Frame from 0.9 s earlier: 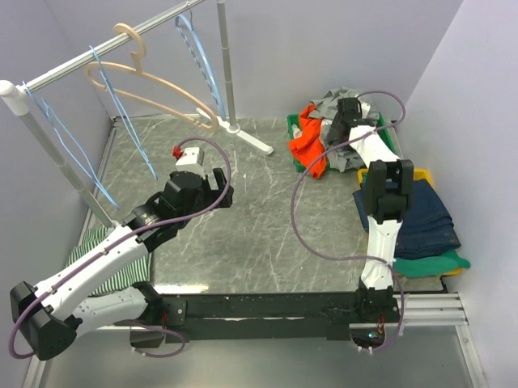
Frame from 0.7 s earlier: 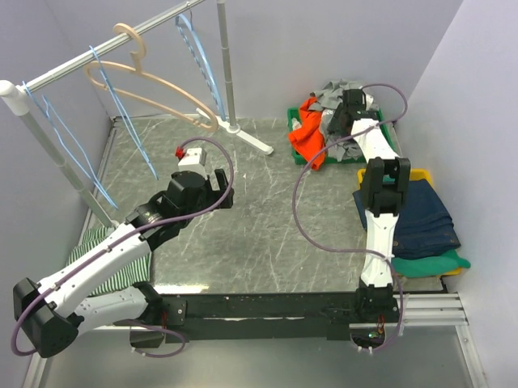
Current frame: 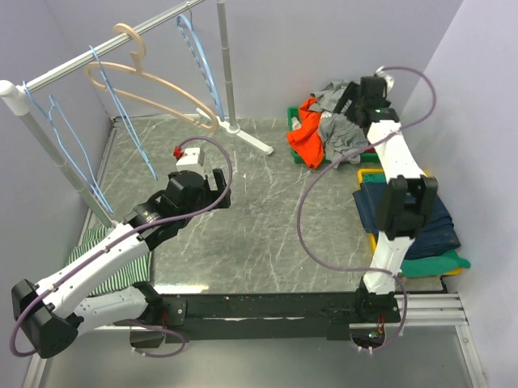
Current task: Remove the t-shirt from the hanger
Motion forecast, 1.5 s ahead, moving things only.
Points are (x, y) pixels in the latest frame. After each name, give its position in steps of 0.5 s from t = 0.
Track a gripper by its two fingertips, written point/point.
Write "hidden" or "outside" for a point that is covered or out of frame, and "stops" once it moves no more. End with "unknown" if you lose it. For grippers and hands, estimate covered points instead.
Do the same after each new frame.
robot's right gripper: (340, 110)/(363, 121) (317, 159)/(344, 165) (313, 192)/(338, 192) (308, 199)/(332, 197)

